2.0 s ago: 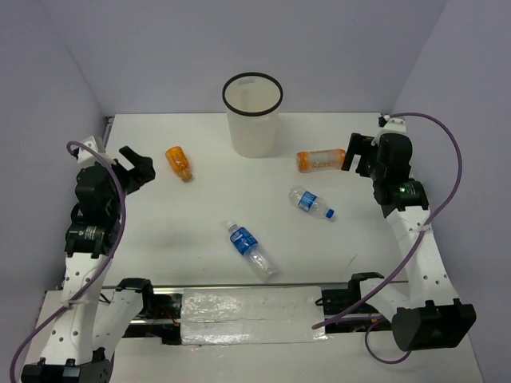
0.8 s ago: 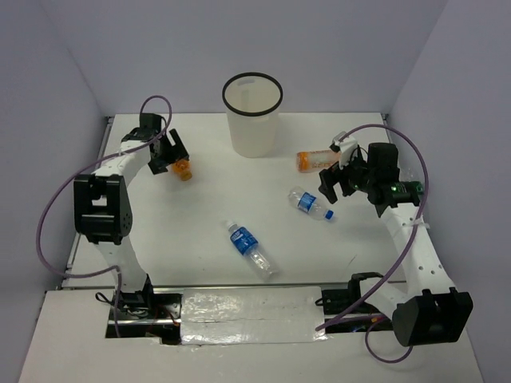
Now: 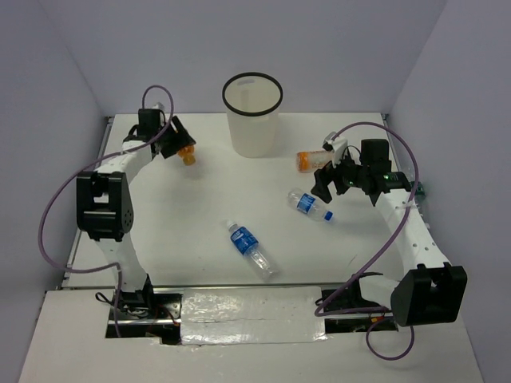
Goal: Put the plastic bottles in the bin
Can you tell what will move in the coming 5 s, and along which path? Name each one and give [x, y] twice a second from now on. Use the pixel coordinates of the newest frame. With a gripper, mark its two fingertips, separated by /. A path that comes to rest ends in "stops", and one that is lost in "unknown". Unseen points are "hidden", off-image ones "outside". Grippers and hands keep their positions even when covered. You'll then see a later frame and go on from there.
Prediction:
small orange bottle: [184, 148] [221, 73] [249, 84] hidden hidden hidden hidden hidden hidden hidden hidden
clear bottle with blue cap: [309, 205] [310, 204] [308, 206] [308, 206] [307, 207] [306, 204] [290, 174] [252, 93] [245, 74] hidden hidden
robot's left gripper: [180, 150]/[194, 141] [222, 71]/[232, 65] [243, 81]/[260, 75] [235, 70]/[255, 63] [167, 91]/[189, 84] [168, 176]/[186, 165] [182, 213]/[193, 194] [189, 231]/[198, 209] [202, 245]/[214, 224] [215, 248]/[229, 228] [236, 252]/[254, 235]
robot's right gripper: [311, 191]/[329, 173] [309, 190]/[326, 172] [309, 187]/[326, 170] [309, 193]/[325, 177] [304, 209]/[317, 192] [302, 213]/[311, 200] [291, 191]/[297, 180] [244, 93]/[254, 79] [237, 80]/[249, 68] [236, 92]/[257, 73] [268, 169]/[280, 148]

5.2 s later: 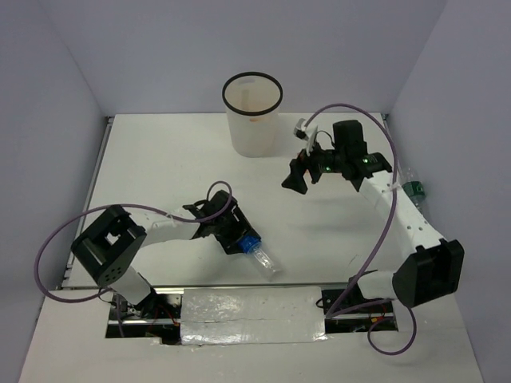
blue-label bottle with white cap: [255, 250] [258, 205] [246, 115] [237, 74] [240, 92] [250, 111] stops
clear bottle with green label: [415, 199] [415, 199] [415, 199] [415, 199] [415, 199] hidden hidden hidden hidden [323, 128] [253, 65]
robot's left gripper: [245, 250]/[259, 237] [253, 218]/[268, 209] [232, 85]/[246, 76] [226, 66]/[237, 56] [223, 70]/[240, 58] [211, 55]/[232, 45] [174, 113]/[199, 108] [170, 175]/[192, 168] [173, 184]/[194, 176] [185, 197]/[204, 191] [184, 209]/[200, 202]
robot's right gripper: [282, 184]/[294, 164] [301, 198]/[316, 178] [316, 193]/[335, 176] [321, 197]/[340, 180] [337, 188]/[362, 180] [366, 188]/[395, 182] [398, 200]/[426, 196] [401, 198]/[424, 194] [400, 192]/[411, 191] [308, 139]/[316, 130] [239, 67]/[248, 55]

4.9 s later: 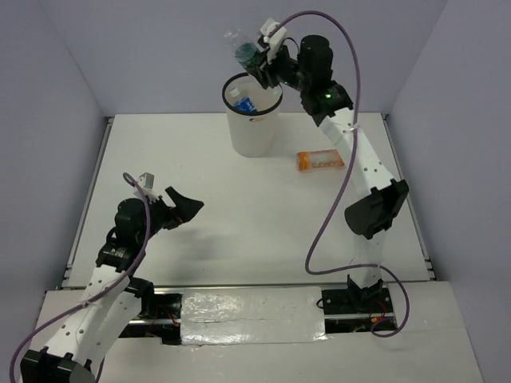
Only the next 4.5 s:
clear bottle with green label: [252, 61] [259, 88] [264, 104] stops
large orange-label bottle: [323, 160] [323, 160] [323, 160] [323, 160] [323, 161] [311, 153] [280, 129] [247, 74] [237, 57] [245, 76]
robot's right gripper: [248, 68]/[257, 56] [239, 71]/[263, 54] [294, 110]/[309, 87] [314, 169]/[316, 146] [315, 172]/[316, 152] [310, 172]/[313, 158] [281, 145]/[284, 130] [237, 65]/[243, 51] [231, 57]/[240, 49] [237, 70]/[257, 53]

